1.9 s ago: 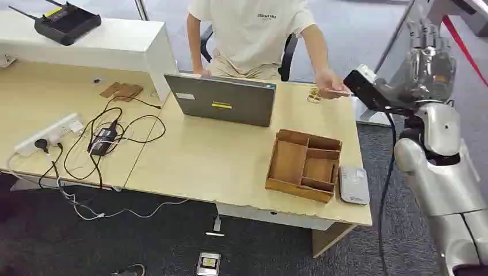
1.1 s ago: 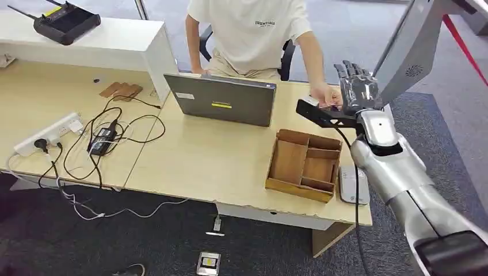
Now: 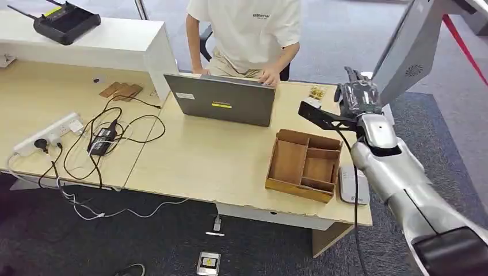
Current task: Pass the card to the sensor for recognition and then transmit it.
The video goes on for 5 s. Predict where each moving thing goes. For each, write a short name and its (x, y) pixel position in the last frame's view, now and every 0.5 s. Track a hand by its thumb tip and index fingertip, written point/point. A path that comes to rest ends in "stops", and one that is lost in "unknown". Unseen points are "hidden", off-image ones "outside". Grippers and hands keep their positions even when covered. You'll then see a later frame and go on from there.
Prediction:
white ID card: hidden hidden hidden hidden (362, 176) (360, 180) (373, 158) (375, 106) (337, 97) (313, 97) (288, 98)
right robot hand: (339, 106)/(337, 91) (354, 128)/(355, 112) (370, 150)/(373, 133) (369, 166)/(373, 151) (364, 177)/(368, 165) (363, 180)/(368, 168) (373, 159)/(377, 144) (377, 105)/(381, 88) (344, 94)/(346, 73) (339, 93)/(344, 60) (334, 91)/(342, 46)
human hand on the right: (261, 79)/(262, 85) (255, 77)/(256, 84) (248, 76)/(250, 83) (247, 75)/(249, 82) (246, 76)/(249, 82) (246, 76)/(248, 82) (255, 76)/(258, 84) (301, 78)/(306, 90) (331, 90)/(337, 95) (306, 89)/(312, 95) (281, 88)/(287, 96)

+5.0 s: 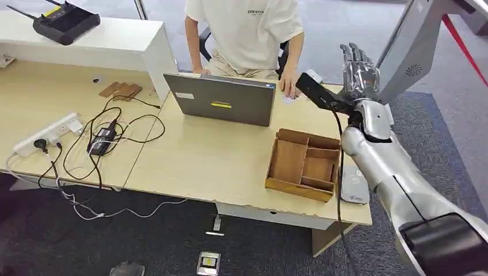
right robot hand: (334, 91)/(342, 46) (338, 135)/(349, 91) (340, 170)/(354, 129) (329, 182)/(339, 140) (320, 192)/(328, 150) (318, 195)/(328, 157) (317, 197)/(331, 160) (316, 198)/(330, 161) (314, 200)/(329, 161) (312, 203)/(323, 162) (312, 203)/(322, 163)
human hand on the right: (281, 88)/(287, 96) (261, 81)/(266, 88) (246, 76)/(249, 82) stops

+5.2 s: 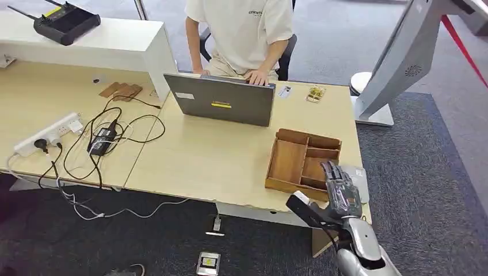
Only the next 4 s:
wooden desk organizer: (303, 165) (303, 167) (303, 171) (303, 173) stops
tan card: hidden (321, 187) (330, 175) (344, 155) (356, 134) (357, 116) hidden (296, 93) (303, 88)
right robot hand: (312, 203)/(323, 163) (317, 193)/(325, 174) (328, 180)/(335, 166) (344, 161)/(349, 146) (358, 141)/(361, 124) (354, 106)/(359, 88) (342, 80)/(348, 65) (333, 85)/(345, 58) (359, 85)/(385, 31)
human hand on the right: (246, 75)/(249, 82) (245, 75)/(249, 82) (265, 81)/(269, 91) (298, 89)/(302, 104) (326, 101)/(332, 116) (332, 110)/(343, 110) (321, 100)/(326, 97) (298, 88)/(292, 94) (301, 84)/(305, 90)

